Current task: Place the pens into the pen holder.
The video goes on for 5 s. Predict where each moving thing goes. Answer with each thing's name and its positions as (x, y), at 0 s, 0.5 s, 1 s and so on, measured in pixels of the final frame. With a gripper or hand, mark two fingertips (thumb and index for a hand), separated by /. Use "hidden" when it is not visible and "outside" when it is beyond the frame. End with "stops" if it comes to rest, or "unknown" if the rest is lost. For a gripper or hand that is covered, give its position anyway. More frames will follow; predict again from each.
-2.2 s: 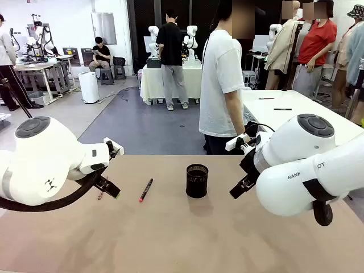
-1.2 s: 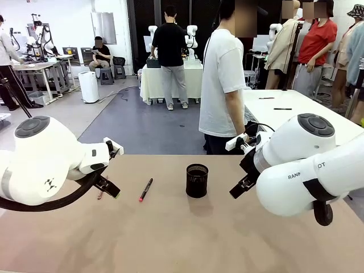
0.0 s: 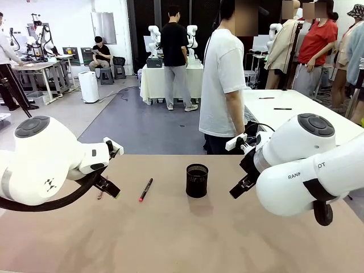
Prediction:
robot's left gripper: (116, 196)/(98, 184) (116, 196)/(98, 184) (116, 197)/(98, 185) (123, 193)/(107, 182) (108, 159)/(97, 150) (92, 140)/(81, 132) (79, 121)/(66, 114) (67, 106)/(53, 99) (64, 100)/(50, 94) stops
robot's right gripper: (250, 182)/(232, 196) (250, 182)/(232, 196) (247, 184)/(229, 197) (238, 177)/(223, 188) (252, 147)/(244, 156) (273, 124)/(266, 132) (290, 106)/(284, 113) (316, 94)/(312, 99) (332, 95)/(327, 100) stops

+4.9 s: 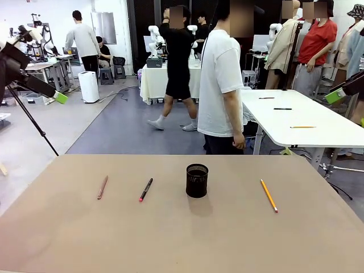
black marker with pink end: (283, 109) (283, 109) (283, 109) (283, 109) (283, 109) (283, 109) (283, 109) (283, 109) (283, 109) (279, 106) (266, 98)
pinkish-brown pen: (266, 98) (266, 98) (266, 98) (266, 98) (264, 91) (261, 85) (258, 84) (259, 91) (259, 99) (258, 100) (265, 98)
hand on the left: (245, 146)/(242, 148) (242, 147)/(239, 149) (238, 148)/(234, 150) (238, 148)/(234, 150) (250, 126)/(246, 128) (258, 103)/(256, 106) (261, 88)/(262, 91) (263, 91)/(264, 94) (264, 97)/(265, 100) (264, 96)/(266, 100) (271, 95)/(273, 98)
hand on the right: outside (247, 93)/(250, 92) (266, 93)/(270, 94) (264, 97)/(269, 98) (265, 90)/(269, 90) (263, 85)/(267, 85) (258, 84)/(262, 84) (266, 91)/(271, 92) (276, 101)/(281, 101) (278, 105)/(283, 106) (270, 93)/(274, 94)
robot's left gripper: (64, 101)/(50, 94) (64, 101)/(50, 94) (67, 112)/(52, 106) (106, 142)/(83, 135) (113, 148)/(90, 141) (125, 154)/(101, 148) (141, 168)/(119, 164) (148, 177)/(126, 173) (154, 177)/(133, 174) (156, 179)/(134, 175) (156, 181)/(136, 178)

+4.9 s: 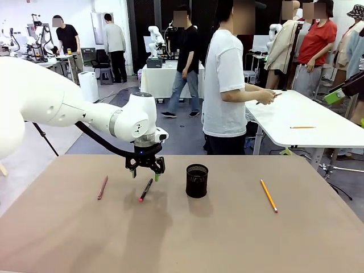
black marker with pink end: (146, 190) (146, 190) (146, 190) (145, 190) (152, 177) (161, 161) (173, 142) (186, 121) (188, 124) (195, 130) (182, 127)
black marker with pink end: (267, 99) (262, 97) hidden hidden hidden (252, 89) (252, 90) (253, 91) (243, 97) (224, 102) (220, 106)
pinkish-brown pen: (266, 98) (262, 95) hidden (254, 93) (253, 92) (252, 90) (252, 90) (253, 90) (242, 97) (224, 102) (221, 106)
yellow pencil: (303, 127) (303, 127) (303, 127) (303, 127) (283, 112) (260, 94) (253, 91) (251, 92) (241, 98) (224, 103) (221, 106)
hand on the left: (272, 95)/(274, 99) (268, 93)/(270, 96) (272, 96)/(274, 100) (292, 121)/(297, 120) (281, 112)/(286, 113) (262, 94)/(265, 98) (256, 91)/(258, 96) (253, 93)/(254, 97) (245, 97)/(247, 100) (228, 101)/(229, 106) (221, 103)/(222, 108)
hand on the right: (272, 94)/(275, 94) (264, 92)/(268, 93) (258, 93)/(261, 94) outside outside (253, 88)/(257, 87) (253, 88)/(257, 88) (254, 89)/(257, 90) (246, 94)/(250, 96) (228, 101)/(231, 105) (223, 105)/(222, 111)
robot's left gripper: (156, 181)/(135, 177) (157, 185)/(137, 182) (153, 187)/(141, 185) (148, 187)/(146, 187) (152, 183)/(150, 183) (164, 157)/(162, 158) (185, 122)/(183, 123) (189, 115)/(188, 115) (190, 119)/(189, 119) (200, 124)/(199, 123) (185, 122)/(185, 121)

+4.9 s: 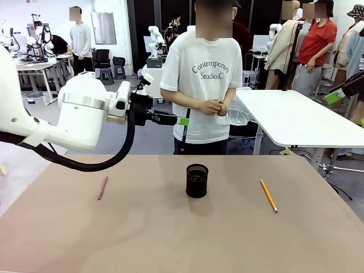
black marker with pink end: (185, 129) (167, 120) (147, 111) (142, 110) stops
black marker with pink end: (217, 105) (229, 109) (196, 122) (192, 167) (193, 175) (199, 181) stops
pinkish-brown pen: (218, 105) (232, 111) (237, 118) (236, 121) (233, 119) (223, 118) (210, 138) (198, 158) (190, 171) (192, 173) (193, 175)
yellow pencil: (218, 105) (232, 111) (237, 118) (235, 121) (233, 120) (226, 115) (228, 118) (231, 121) (228, 123) (219, 125) (210, 127)
hand on the left: (220, 102)/(221, 107) (227, 106)/(230, 110) (193, 111)/(192, 117) (188, 154)/(192, 159) (188, 147)/(201, 146) (217, 114)/(220, 119) (206, 134)/(209, 135) (195, 153)/(198, 151) (191, 158)/(193, 156) (198, 142)/(199, 143) (206, 126)/(204, 129)
hand on the right: (221, 104)/(220, 110) (233, 110)/(229, 115) (237, 116)/(230, 121) (232, 119)/(229, 123) (230, 118)/(227, 122) (224, 114)/(222, 119) (227, 116)/(224, 120) (230, 118)/(226, 122) (231, 120)/(226, 125) (227, 122)/(225, 129) (224, 124)/(223, 133)
robot's left gripper: (188, 123)/(188, 122) (167, 113)/(167, 112) (149, 105)/(149, 104) (144, 104)/(144, 103) stops

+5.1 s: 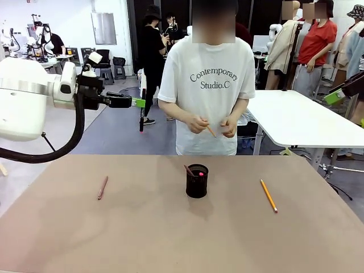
black marker with pink end: (142, 110) (142, 110) (142, 110) (142, 110) (149, 113) (177, 123) (189, 142) (193, 148) (194, 155) (195, 162) (196, 169)
yellow pencil: (208, 127) (199, 149) (190, 170) (191, 171) (191, 172) (191, 172) (191, 172) (191, 172) (192, 172) stops
hand on the left: (207, 122)/(205, 127) (192, 138)/(197, 137) (177, 153)/(189, 147) (184, 143)/(192, 141) outside outside outside outside outside outside outside
hand on the right: (223, 124)/(223, 134) (228, 128)/(228, 136) (234, 133)/(233, 138) (237, 144)/(237, 149) outside outside outside outside outside outside outside
robot's left gripper: (145, 104)/(144, 103) (145, 104)/(144, 103) (145, 104)/(144, 103) (145, 104)/(144, 103) (147, 105)/(147, 104) (178, 117)/(177, 116) (191, 137)/(190, 136) (195, 143)/(195, 142) (197, 145)/(196, 143) (197, 154)/(197, 152) (196, 162)/(196, 159)

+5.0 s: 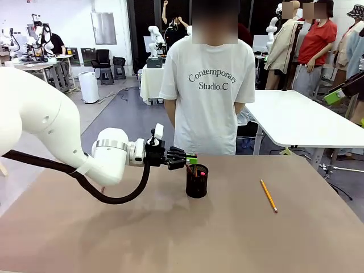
black marker with pink end: (196, 169) (198, 177) stops
robot's left gripper: (196, 162)/(196, 159) (195, 158)/(195, 148) (179, 155)/(178, 142) (156, 154)/(151, 144) (137, 152)/(124, 145) (118, 165)/(100, 159) (119, 168)/(100, 165) (118, 169)/(99, 165) (104, 175)/(83, 170) (108, 175)/(87, 174) (113, 177)/(93, 176)

